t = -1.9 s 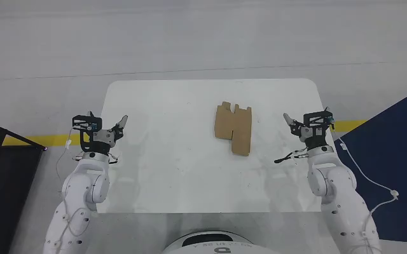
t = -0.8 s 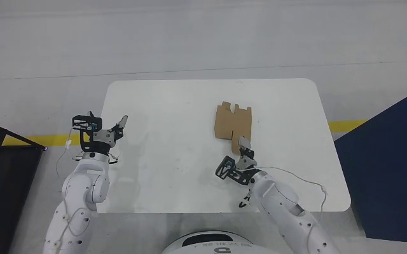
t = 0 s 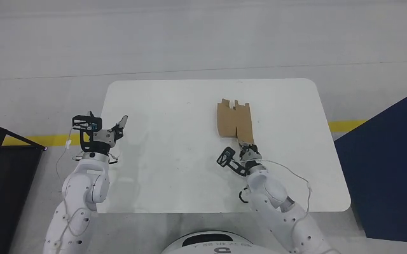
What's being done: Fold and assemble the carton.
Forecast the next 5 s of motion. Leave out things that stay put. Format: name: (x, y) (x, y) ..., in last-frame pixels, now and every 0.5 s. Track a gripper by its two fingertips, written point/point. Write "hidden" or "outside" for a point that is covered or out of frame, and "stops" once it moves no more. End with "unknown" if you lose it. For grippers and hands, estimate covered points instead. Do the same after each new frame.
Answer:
brown cardboard carton: (236, 123) (242, 116) (295, 79) (280, 82) (265, 86) (249, 89) (218, 93) (208, 98) (201, 104) (216, 97) (235, 95)
robot's right gripper: (241, 143)/(243, 140) (248, 126)/(249, 126) (299, 108)/(299, 108) (307, 114)/(307, 114) (302, 115)/(302, 115) (270, 127)/(270, 128) (237, 114)/(238, 114) (238, 114)/(239, 114) (219, 133)/(220, 133) (240, 132)/(240, 131) (257, 127)/(257, 127)

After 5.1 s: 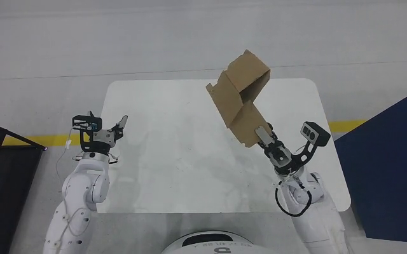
brown cardboard carton: (239, 95) (218, 102) (221, 98) (216, 100) (212, 103) (208, 108) (202, 107) (186, 90) (194, 97) (198, 114) (200, 120)
robot's left gripper: (89, 113)/(131, 119) (150, 117)/(175, 132) (173, 118)/(169, 133) (190, 124)/(160, 110) (193, 113)/(153, 97) (201, 123)/(167, 107) (200, 112)/(178, 99) (183, 96)/(178, 94) (196, 108)/(197, 111) (198, 123)/(199, 126) (200, 130)/(200, 134)
robot's right gripper: (257, 127)/(257, 127) (238, 128)/(237, 128) (245, 124)/(244, 124) (237, 123)/(237, 123) (232, 122)/(232, 122) (231, 122)/(231, 122) (218, 127)/(218, 127) (235, 121)/(230, 118) (301, 129)/(280, 108) (266, 133)/(254, 115) (231, 145)/(227, 129)

